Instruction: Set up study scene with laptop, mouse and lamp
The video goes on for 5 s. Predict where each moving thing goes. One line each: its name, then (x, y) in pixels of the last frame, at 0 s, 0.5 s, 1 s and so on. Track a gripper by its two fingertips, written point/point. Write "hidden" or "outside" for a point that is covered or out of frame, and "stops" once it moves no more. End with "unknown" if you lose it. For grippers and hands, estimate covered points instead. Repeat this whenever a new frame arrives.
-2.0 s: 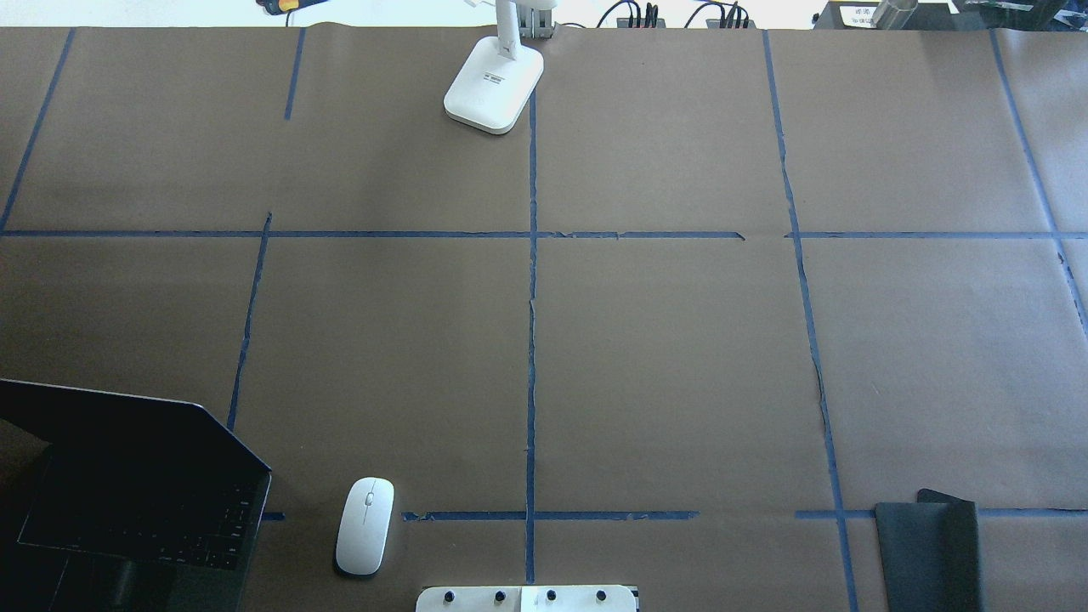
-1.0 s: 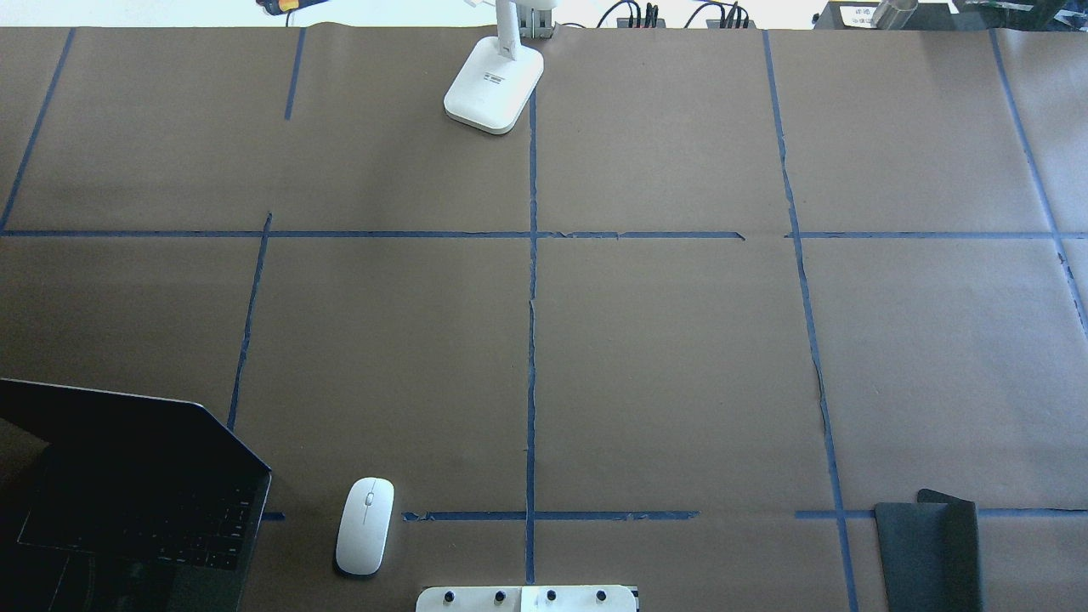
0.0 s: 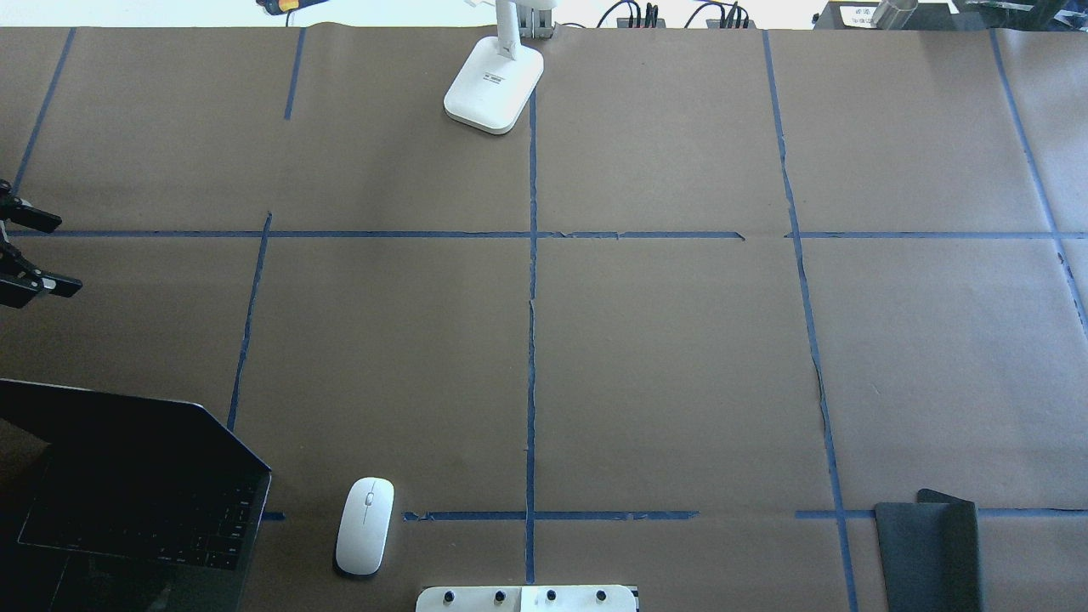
open gray laptop: (124, 500) (124, 500) (124, 500) (124, 502) (131, 502) (160, 475) (200, 385) (239, 294) (331, 222) (382, 202) (403, 200)
robot's left gripper: (55, 229)/(74, 287) (103, 286)/(102, 361) (77, 355)/(60, 434) (84, 376)/(62, 451) (86, 407)/(83, 417) (95, 394)/(93, 399) (125, 311)/(123, 316) (206, 197)/(205, 201) (315, 114)/(315, 118) (386, 100)/(386, 103) (395, 98)/(395, 104)

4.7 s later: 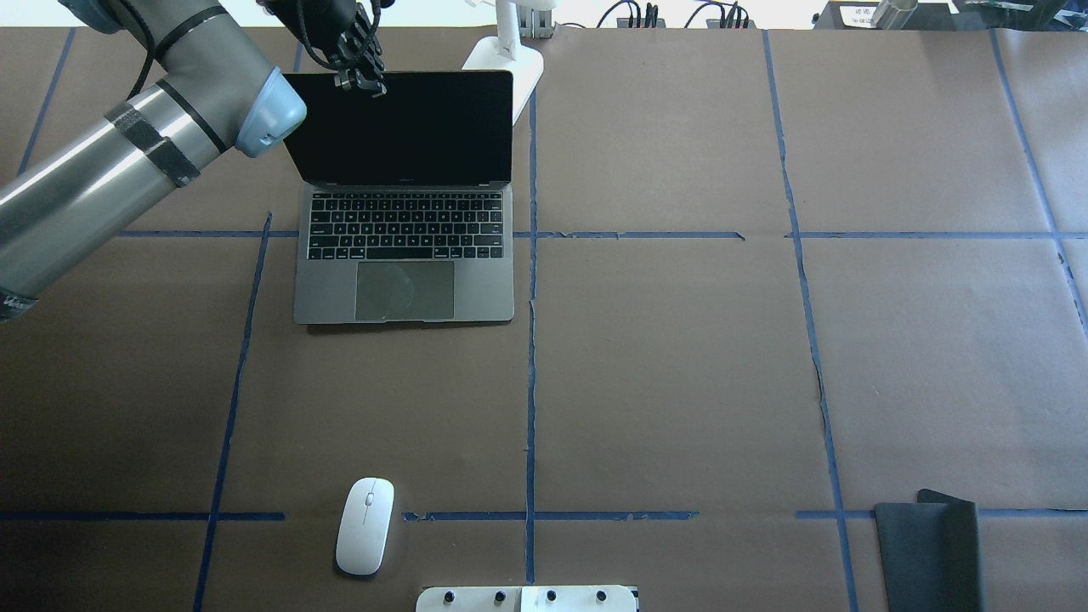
robot's left gripper: (393, 101)/(393, 104) (391, 77)/(392, 112) (330, 63)/(335, 114) (197, 88)/(215, 141) (46, 152)/(89, 198) outside/(33, 243) outside/(30, 250) outside stops
robot's right gripper: outside outside outside outside outside outside (1059, 413)/outside (1020, 467)/(1084, 477) (967, 499)/(1031, 510) (946, 526)/(1001, 534) (949, 531)/(979, 534)

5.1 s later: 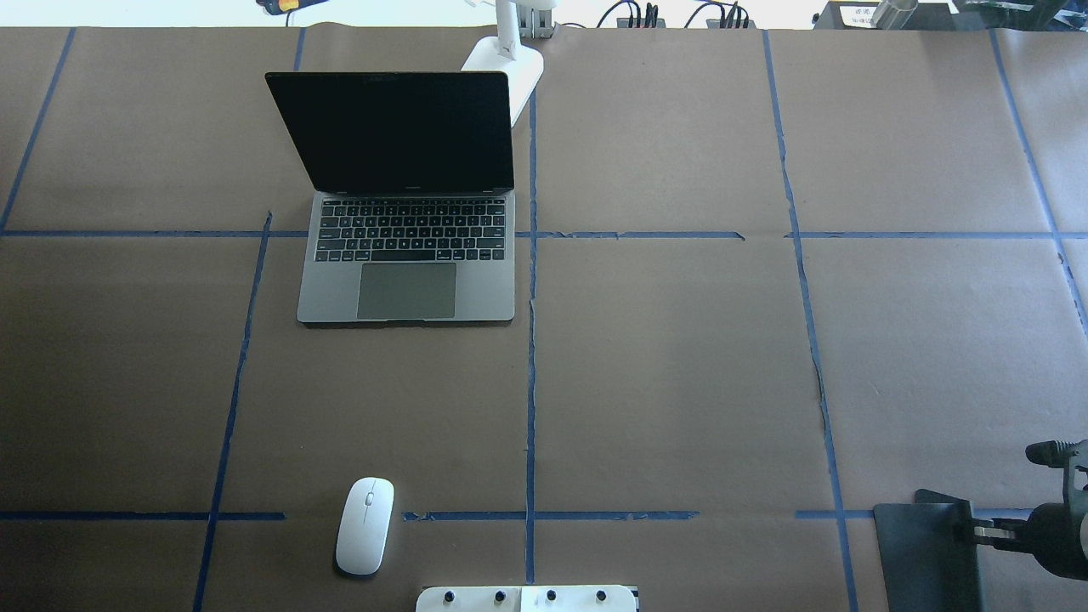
dark mouse pad: (928, 558) (864, 521) (799, 484) (677, 357) (594, 254) (576, 235) stops
robot's left gripper: outside outside outside outside outside outside outside/(6, 260) (20, 244)/(87, 263) (168, 316)/(235, 328) (267, 424)/(334, 436) (315, 524)/(381, 538)
robot's right gripper: (950, 530)/(974, 533) (930, 519)/(931, 519) (832, 440)/(833, 440) (704, 307)/(704, 307) (626, 217)/(627, 217) (599, 192)/(601, 193) (597, 194)/(626, 201) (689, 180)/(747, 181) (860, 190)/(921, 179) outside outside

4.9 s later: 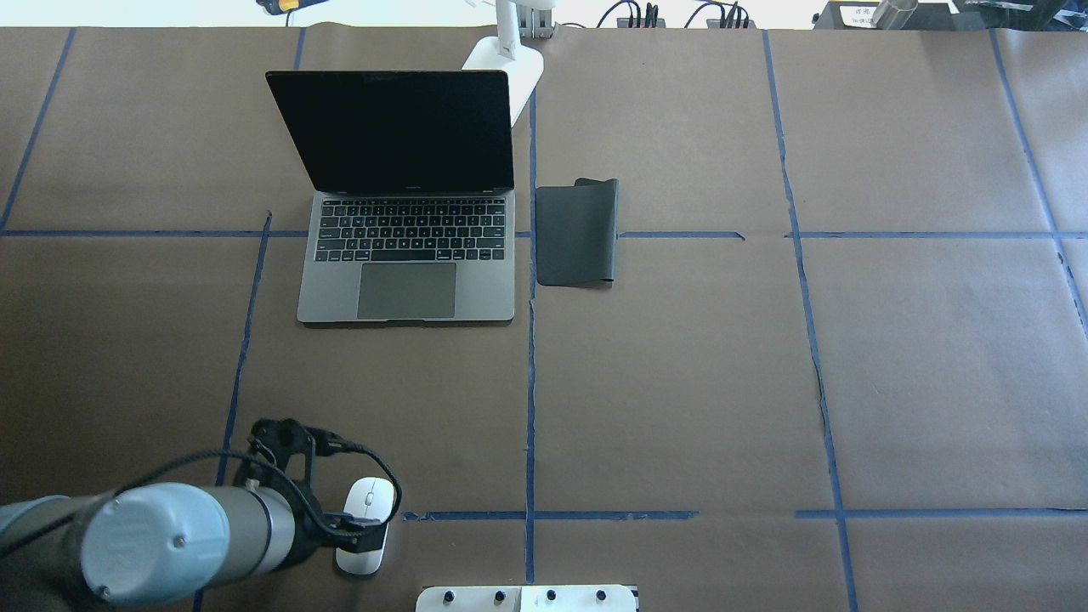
white computer mouse: (364, 525) (365, 525) (367, 525) (369, 520) (377, 502) (457, 392) (527, 296) (575, 223) (584, 219) stops
robot's left gripper: (307, 507)/(374, 521) (331, 538)/(396, 552) (336, 540)/(394, 552) (340, 540)/(390, 550) (356, 518)/(399, 526) (437, 413)/(480, 418) (509, 295)/(550, 299) (557, 233)/(596, 233) (565, 228)/(614, 227) (571, 227)/(633, 224) (474, 273)/(540, 271)

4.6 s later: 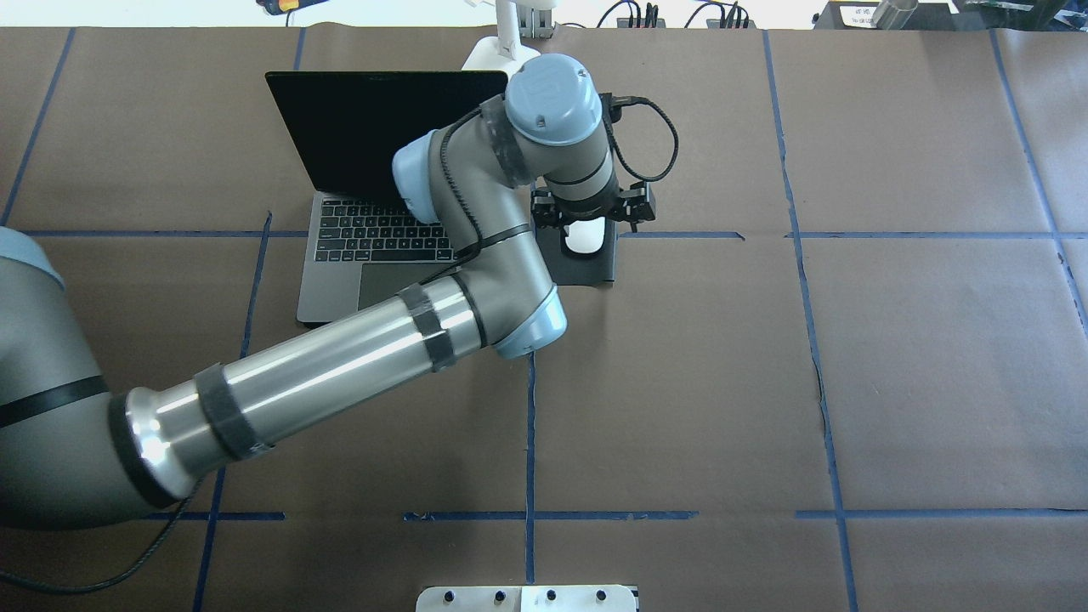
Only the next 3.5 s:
robot's left gripper: (565, 232)/(627, 228) (454, 277)/(521, 277) (226, 262)/(296, 284) outside/(10, 270) outside outside stops

